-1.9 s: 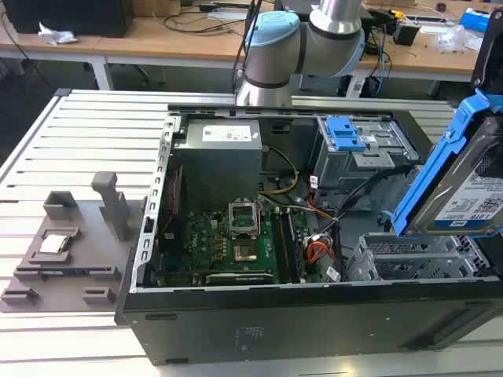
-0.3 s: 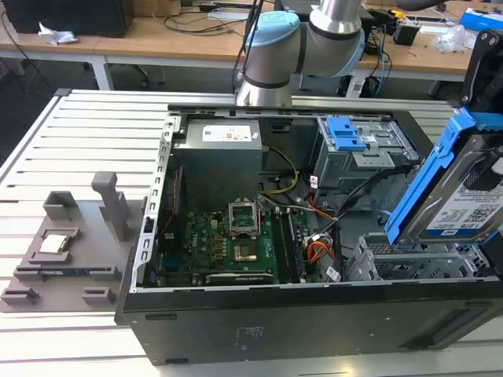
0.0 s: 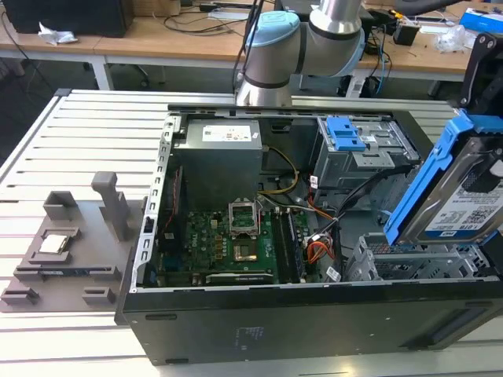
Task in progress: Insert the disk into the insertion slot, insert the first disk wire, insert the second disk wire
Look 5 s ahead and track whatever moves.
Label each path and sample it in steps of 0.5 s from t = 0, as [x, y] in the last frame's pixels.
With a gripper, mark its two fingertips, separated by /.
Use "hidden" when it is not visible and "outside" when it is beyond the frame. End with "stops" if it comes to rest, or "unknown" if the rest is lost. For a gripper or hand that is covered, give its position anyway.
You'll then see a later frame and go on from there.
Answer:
hard disk in blue caddy: [475, 184] [468, 190] [462, 193] [457, 196] [452, 198] [447, 202] [443, 207] [440, 211] [438, 214] [434, 219] [428, 226]
gripper: [455, 163]/[470, 184] [450, 170]/[464, 191] [442, 171]/[455, 191] [437, 174]/[449, 194] [431, 176]/[443, 195] [428, 178]/[439, 197] [424, 183]/[435, 202] [421, 188]/[431, 208] [417, 193]/[428, 212] [414, 198]/[424, 217] [411, 202]/[421, 221]

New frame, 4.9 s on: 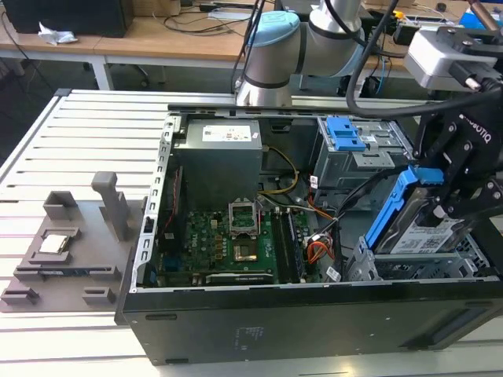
hard disk in blue caddy: [431, 223] [419, 239] [408, 255] [397, 271] stops
gripper: [412, 201]/[422, 220] [410, 204]/[419, 223] [409, 205]/[419, 224] [408, 202]/[420, 226] [414, 214]/[414, 215] [414, 214]/[414, 215] [414, 214]/[414, 215] [434, 213]/[434, 214] [442, 203]/[442, 203] [447, 196]/[448, 196] [447, 196]/[447, 196]

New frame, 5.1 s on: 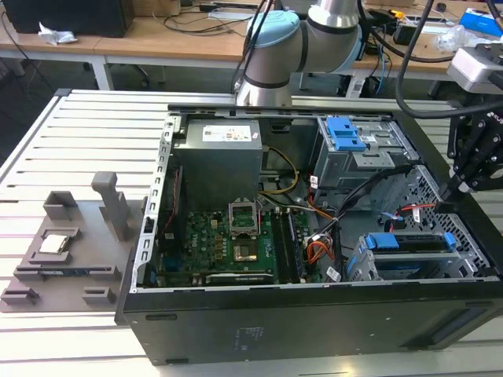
red and orange disk power wire: [424, 207] [424, 207] [424, 207] [424, 207] [424, 207] [425, 207] [417, 212] [415, 218] [414, 223] stops
gripper: [447, 196]/[447, 196] [443, 191]/[451, 202] [443, 195]/[452, 207] [437, 199]/[446, 210] [438, 201]/[447, 213] [441, 205]/[444, 209] [430, 210]/[433, 214] [431, 222]/[434, 226] [424, 226]/[426, 230] stops

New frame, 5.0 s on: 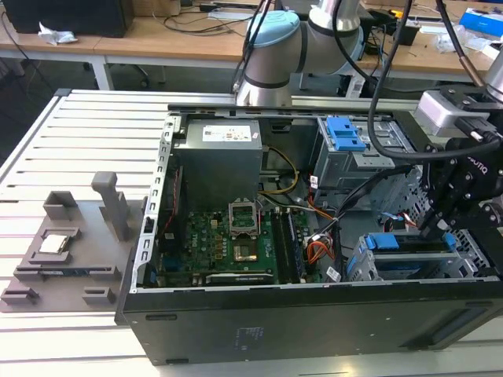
gripper: [424, 228]/[427, 232] [425, 227]/[428, 232] [424, 227]/[427, 231] [423, 227]/[426, 232] [422, 230]/[424, 234] [421, 231]/[423, 236] [420, 229]/[425, 237] [435, 215]/[436, 216] [437, 213]/[437, 214] [437, 213]/[437, 214] [417, 208]/[425, 221]

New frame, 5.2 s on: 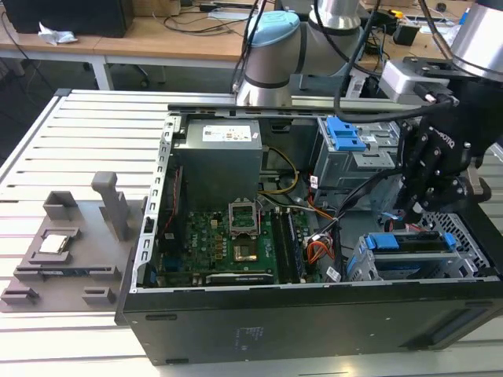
blue disk data wire: [392, 220] [392, 220] [392, 220] [392, 220] [393, 220] [393, 221] [396, 223] [400, 225] [403, 227] [406, 228] [407, 229]
gripper: [399, 206]/[406, 219] [392, 208]/[399, 219] [391, 213]/[399, 225] [391, 215]/[399, 227] [394, 220]/[396, 222] [394, 220]/[396, 223] [399, 223]/[401, 226] [400, 223]/[402, 226] [404, 226]/[406, 230] [409, 228]/[411, 232] [410, 228]/[412, 232]

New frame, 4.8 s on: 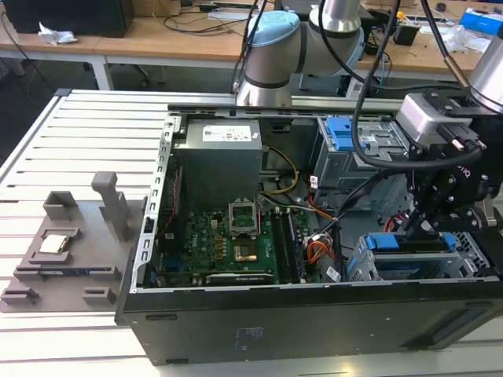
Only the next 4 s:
gripper: [409, 229]/[411, 232] [411, 228]/[413, 231] [412, 227]/[414, 230] [412, 227]/[414, 230] [411, 229]/[413, 232] [410, 232]/[412, 235] [410, 232]/[412, 236] [413, 223]/[418, 232] [427, 210]/[427, 211]

